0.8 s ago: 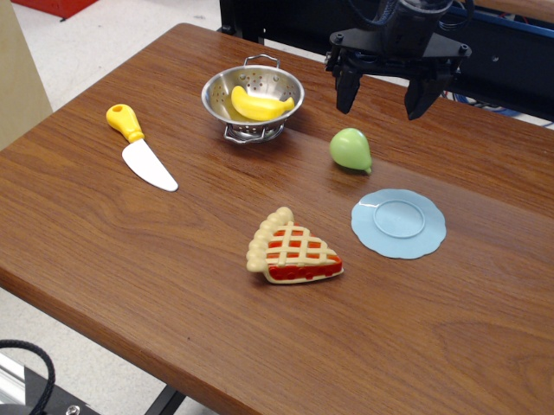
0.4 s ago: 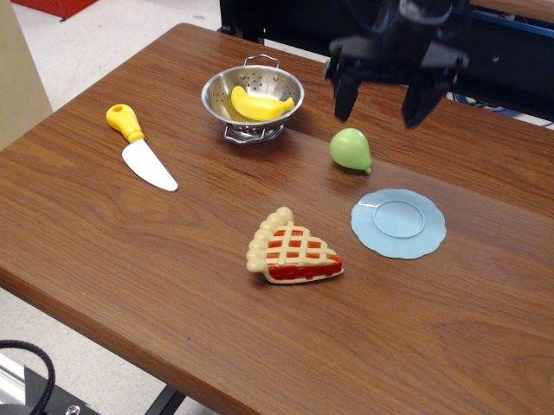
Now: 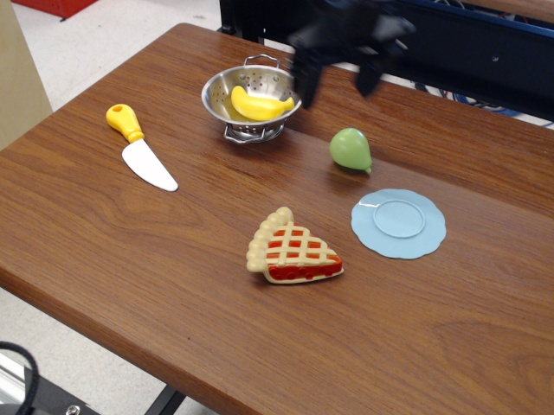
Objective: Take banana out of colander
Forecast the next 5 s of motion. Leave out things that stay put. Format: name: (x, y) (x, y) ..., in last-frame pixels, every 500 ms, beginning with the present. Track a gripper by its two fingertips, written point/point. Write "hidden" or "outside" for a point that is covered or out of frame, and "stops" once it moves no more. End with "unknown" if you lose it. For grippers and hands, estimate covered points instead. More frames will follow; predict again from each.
yellow toy banana: (261, 105) (261, 105) (261, 105) (261, 105) (261, 105) (258, 106) (256, 108) (256, 109) (259, 110) (260, 99) (261, 80)
black robot gripper: (306, 106)/(364, 95) (246, 79)/(284, 53) (264, 80)/(291, 53) (256, 89)/(284, 61) (248, 96)/(278, 67) (245, 111)/(270, 87) (245, 121)/(266, 100) (251, 122)/(267, 104) (254, 122)/(269, 105) (251, 112)/(266, 96) (245, 95)/(261, 80)

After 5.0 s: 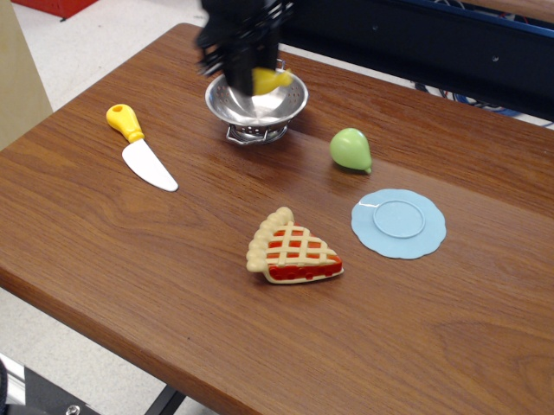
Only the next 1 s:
yellow toy banana: (261, 80) (219, 130) (178, 181)
black robot gripper: (245, 95)/(261, 80) (202, 146)/(227, 134) (160, 197)/(192, 188)

